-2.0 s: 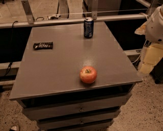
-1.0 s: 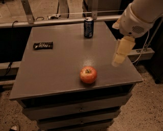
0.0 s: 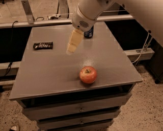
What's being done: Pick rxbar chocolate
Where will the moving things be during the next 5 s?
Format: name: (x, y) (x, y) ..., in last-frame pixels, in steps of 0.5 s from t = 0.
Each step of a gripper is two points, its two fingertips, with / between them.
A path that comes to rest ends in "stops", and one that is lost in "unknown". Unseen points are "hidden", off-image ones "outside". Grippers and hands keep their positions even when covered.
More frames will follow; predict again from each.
black rxbar chocolate bar: (43, 46) (43, 46) (43, 46) (43, 46) (43, 46) (43, 46) (43, 46) (42, 47) (42, 52) stops
robot gripper: (69, 53)/(73, 22) (60, 52)/(66, 23) (43, 49)/(52, 24) (38, 52)/(48, 29) (36, 55)/(46, 34) (38, 55)/(46, 38) (39, 53)/(46, 41) (44, 46)/(45, 43) (45, 40)/(46, 38) (44, 37)/(44, 36) (39, 41)/(40, 39)

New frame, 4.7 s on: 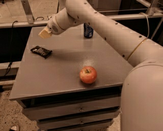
robot gripper: (42, 38)/(43, 36) (37, 43)/(38, 41) (31, 52)/(37, 42) (28, 56)/(40, 39) (29, 60)/(42, 40) (31, 60)/(42, 45) (34, 59)/(41, 47) (35, 57)/(41, 48) (38, 55)/(41, 49) (39, 53)/(42, 49) (39, 53)/(42, 49)

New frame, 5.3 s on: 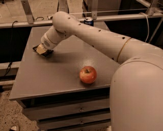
black rxbar chocolate bar: (43, 51) (43, 51) (43, 51) (43, 51) (43, 51) (43, 51) (43, 51) (43, 51) (42, 51) (44, 44) (45, 37)
robot gripper: (39, 53)/(42, 49) (39, 53)/(42, 49) (39, 54)/(42, 49) (36, 56)/(42, 47) (30, 61)/(43, 41) (32, 59)/(45, 40) (33, 60)/(46, 41) (36, 58)/(44, 46) (40, 54)/(43, 49) (42, 47)/(45, 42) (45, 40)/(47, 36)

